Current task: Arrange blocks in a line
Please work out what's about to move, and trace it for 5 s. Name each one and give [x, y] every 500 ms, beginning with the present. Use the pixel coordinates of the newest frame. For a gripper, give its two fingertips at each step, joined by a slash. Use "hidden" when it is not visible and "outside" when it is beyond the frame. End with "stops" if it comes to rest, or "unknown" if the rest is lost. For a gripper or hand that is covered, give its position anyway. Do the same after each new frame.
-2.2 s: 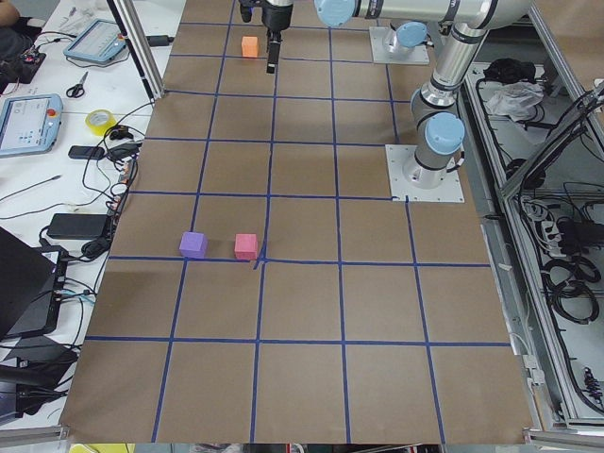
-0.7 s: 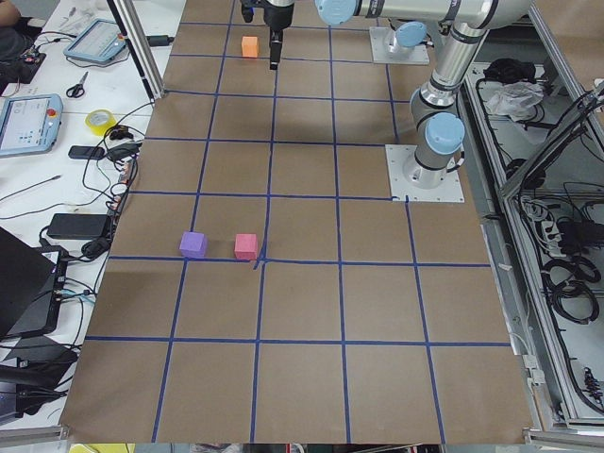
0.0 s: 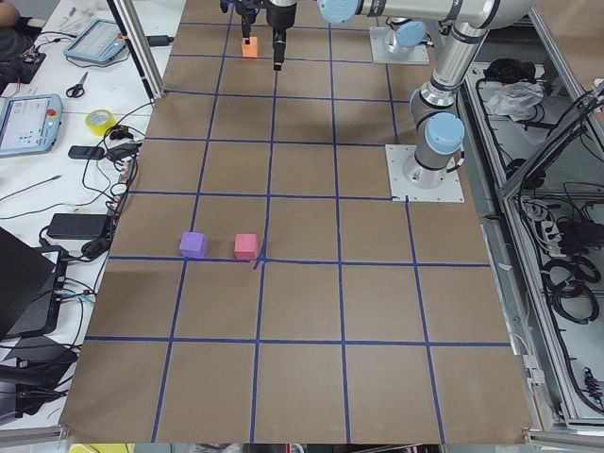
orange block: [250, 47] [250, 47] [249, 44] [249, 57] [249, 75] [248, 94] stops
robot's left gripper: [277, 70]/[277, 50] [279, 72]/[279, 52] [279, 73]/[279, 52] [279, 73]/[279, 53] [279, 73]/[279, 53] [280, 72]/[280, 52] [280, 73]/[280, 53] [280, 74]/[280, 54] [280, 74]/[280, 54] [278, 75]/[278, 55] [256, 91]/[257, 71]
robot's right gripper: [248, 45]/[249, 34] [249, 54]/[250, 43] [248, 50]/[248, 43] [245, 56]/[246, 48] [248, 86]/[249, 78] [248, 104]/[249, 95] [246, 102]/[246, 93] [244, 100]/[245, 91] [245, 101]/[246, 92] [240, 92]/[242, 78] [237, 37]/[239, 25]

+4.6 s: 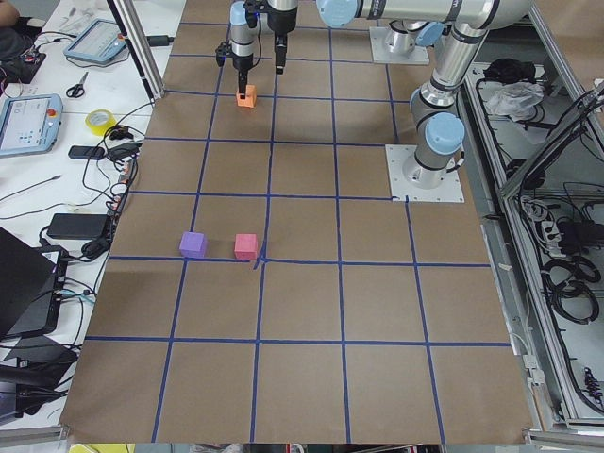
orange block: [246, 96] [246, 96] [246, 96] [246, 96] [246, 96] [246, 97] [242, 104] [227, 140] [211, 175] [207, 200] [208, 221]
robot's left gripper: [277, 76]/[277, 56] [253, 93]/[254, 74] [236, 97]/[237, 79] [236, 93]/[236, 76] [243, 96]/[244, 80] [247, 105]/[248, 90] [240, 107]/[241, 98] [217, 142]/[218, 132] [209, 187]/[210, 176] [204, 222]/[205, 211] [211, 248]/[211, 234]
robot's right gripper: [239, 87]/[241, 74] [239, 29]/[241, 17] outside outside stops

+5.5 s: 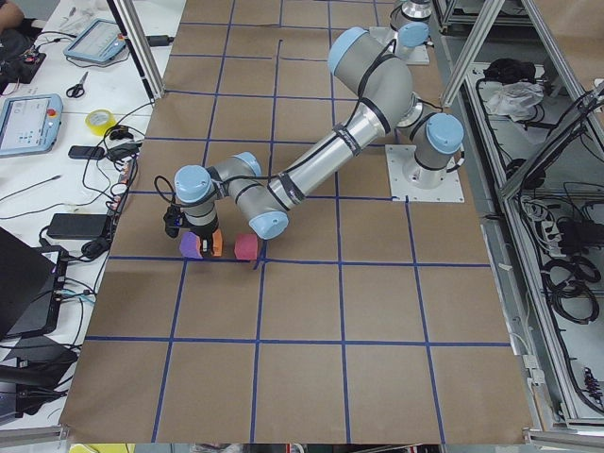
robot's left gripper: [211, 253]/[212, 238] [216, 253]/[218, 239] [219, 255]/[221, 241] [218, 256]/[220, 242] [213, 260]/[217, 235] [207, 234]/[213, 209] [228, 182]/[235, 156] [266, 145]/[269, 120] [261, 109]/[259, 86] [266, 68]/[264, 48] [273, 63]/[273, 45]

